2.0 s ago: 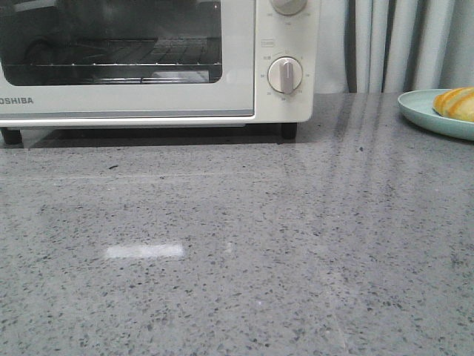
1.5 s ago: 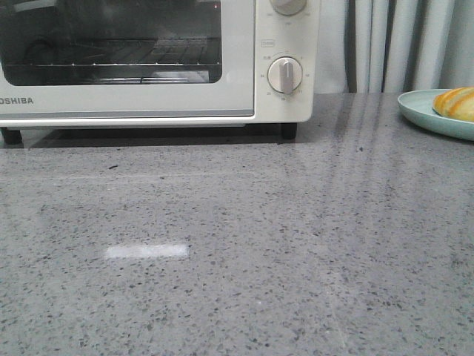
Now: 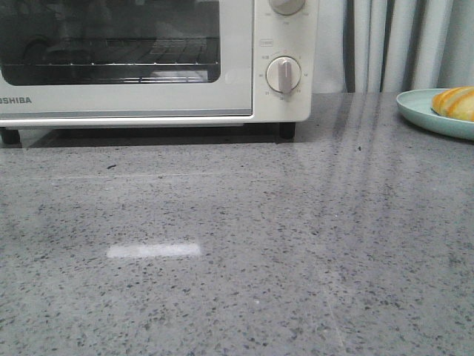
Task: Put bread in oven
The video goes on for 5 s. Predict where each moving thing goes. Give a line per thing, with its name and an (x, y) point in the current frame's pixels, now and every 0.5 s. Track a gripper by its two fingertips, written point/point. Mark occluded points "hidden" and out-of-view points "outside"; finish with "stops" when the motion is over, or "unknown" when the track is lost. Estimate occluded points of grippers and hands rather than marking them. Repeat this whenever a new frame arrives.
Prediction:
toaster oven door: (126, 58) (126, 58) (126, 58) (126, 83) (127, 144) (127, 158) stops

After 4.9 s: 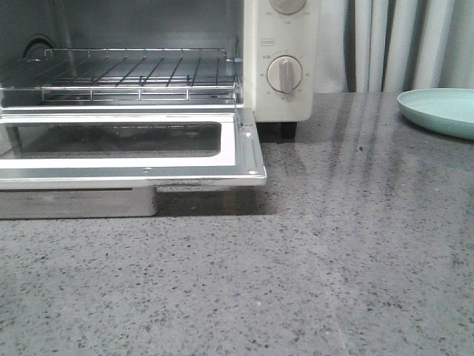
golden croissant bread: hidden (68, 59) (111, 45) (109, 22) (110, 51) stops
black robot gripper: outside (40, 39)/(113, 91) (77, 13)/(137, 77) (81, 0)/(123, 49) (90, 61)/(184, 72) outside outside outside outside outside outside

